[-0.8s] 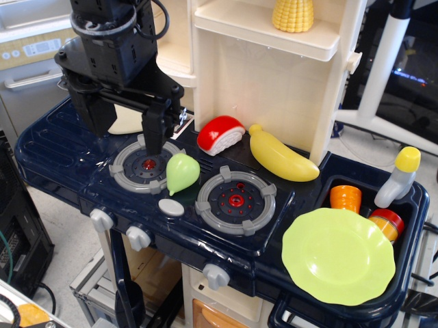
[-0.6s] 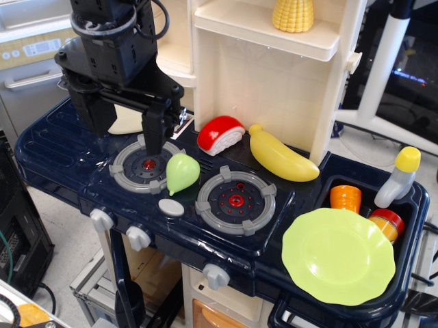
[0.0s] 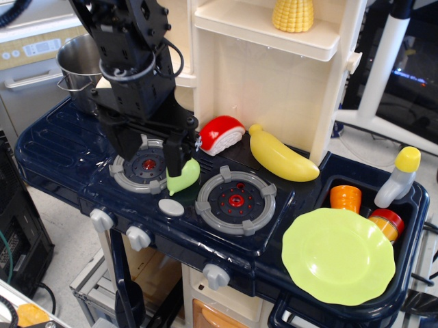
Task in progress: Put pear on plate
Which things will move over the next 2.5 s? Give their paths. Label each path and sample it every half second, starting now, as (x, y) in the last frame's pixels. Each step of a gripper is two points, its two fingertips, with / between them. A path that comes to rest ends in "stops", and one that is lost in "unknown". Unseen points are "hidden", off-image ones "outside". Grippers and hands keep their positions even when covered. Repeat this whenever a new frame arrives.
green toy pear: (182, 173) (189, 173) (224, 176) (259, 184) (294, 212) (321, 234)
black robot gripper: (129, 158)/(175, 176) (152, 172)/(194, 189) (196, 176)/(241, 193) (237, 186)/(285, 201) (270, 216)/(318, 227) (296, 241)/(344, 247)

